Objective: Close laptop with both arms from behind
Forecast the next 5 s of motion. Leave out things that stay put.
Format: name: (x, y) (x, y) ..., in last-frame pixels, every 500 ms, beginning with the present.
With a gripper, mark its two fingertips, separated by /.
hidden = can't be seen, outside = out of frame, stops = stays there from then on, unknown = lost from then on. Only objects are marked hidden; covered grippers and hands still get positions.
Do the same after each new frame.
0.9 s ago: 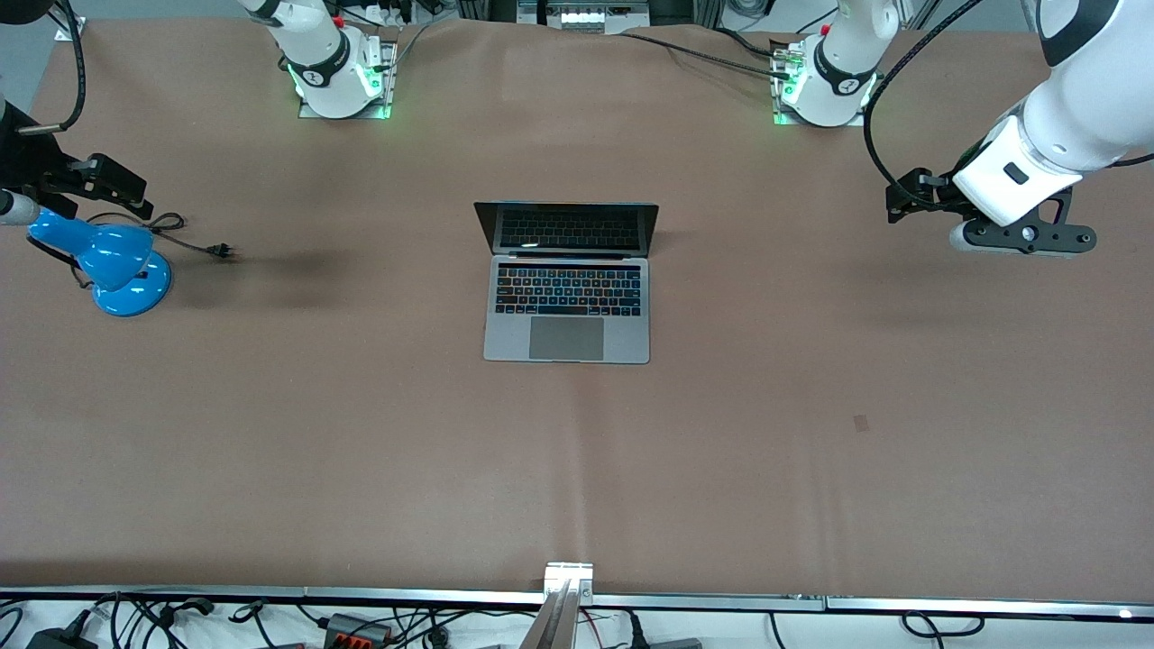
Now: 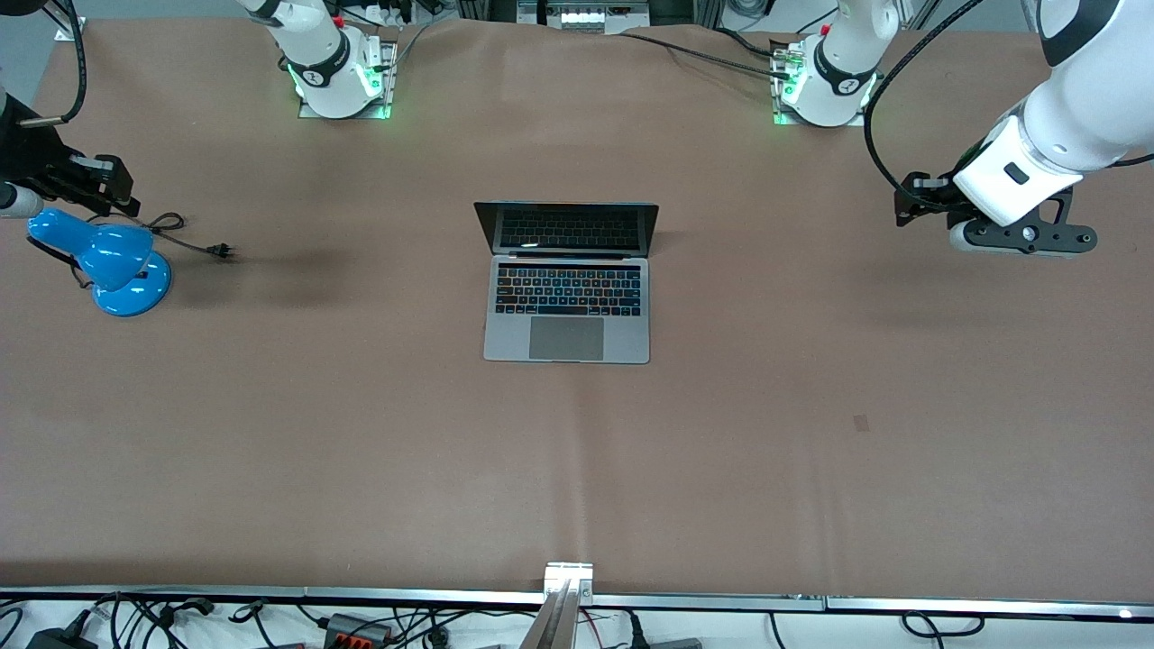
silver laptop: (566, 283) (566, 283) (566, 283) (566, 283) (566, 283) (566, 283) (566, 284) (566, 293) (566, 308) stops
robot's left gripper: (897, 220)/(948, 223) (919, 219)/(920, 220) (915, 214)/(915, 214) (794, 188)/(795, 188) (688, 161)/(688, 161) (649, 162)/(650, 163) (633, 186)/(634, 186) (634, 213)/(634, 213) (637, 266)/(637, 266) (633, 294)/(633, 294) (631, 312)/(632, 312)
robot's right gripper: (107, 211)/(137, 211) (130, 202)/(131, 202) (186, 204)/(187, 204) (321, 204)/(322, 204) (399, 172)/(399, 171) (458, 172)/(458, 172) (493, 193)/(494, 193) (497, 221)/(498, 221) (503, 263)/(504, 263) (506, 301)/(506, 301) (508, 321)/(509, 321)

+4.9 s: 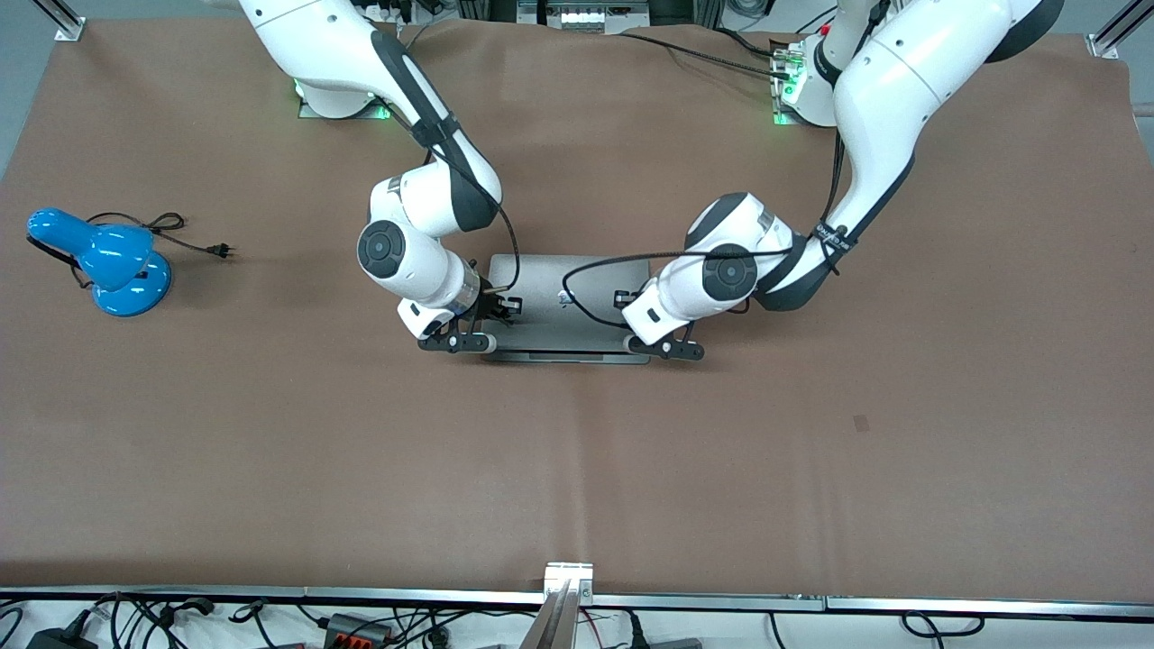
robot's left gripper: (631, 310)/(632, 310) (625, 319)/(625, 319) (621, 324)/(621, 324) (633, 333)/(634, 333) (734, 324)/(735, 324) (801, 289)/(802, 289) (870, 271)/(871, 271) (918, 242)/(944, 242) (913, 244)/(981, 241) (929, 252)/(1000, 247) (933, 254)/(1004, 247)
robot's right gripper: (508, 320)/(508, 320) (509, 325)/(510, 325) (510, 328)/(511, 328) (502, 337)/(503, 337) (432, 340)/(432, 340) (342, 307)/(363, 307) (262, 308)/(326, 311) (138, 313)/(203, 323) (50, 298)/(119, 305) (79, 251)/(146, 256) (84, 230)/(151, 233)

